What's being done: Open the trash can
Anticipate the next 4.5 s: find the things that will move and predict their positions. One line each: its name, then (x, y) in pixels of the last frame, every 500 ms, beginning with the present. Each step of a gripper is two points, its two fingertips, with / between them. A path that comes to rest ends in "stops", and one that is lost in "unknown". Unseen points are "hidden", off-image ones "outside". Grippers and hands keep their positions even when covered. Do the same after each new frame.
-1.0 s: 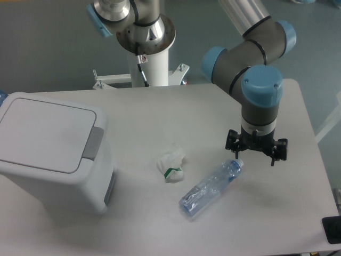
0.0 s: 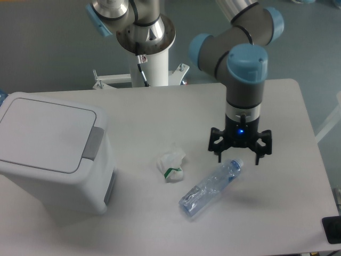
white trash can lid: (46, 135) (46, 135) (46, 135) (46, 135) (46, 135) (32, 125) (17, 115) (8, 111) (4, 113) (4, 113)
gripper: (257, 161)/(223, 159) (216, 162)/(179, 160) (174, 154)/(132, 147) (133, 150)/(93, 140) (134, 156)/(95, 146) (134, 156)/(95, 146) (134, 156)/(95, 146) (134, 156)/(95, 147) (149, 156)/(108, 147) (218, 169)/(181, 166)

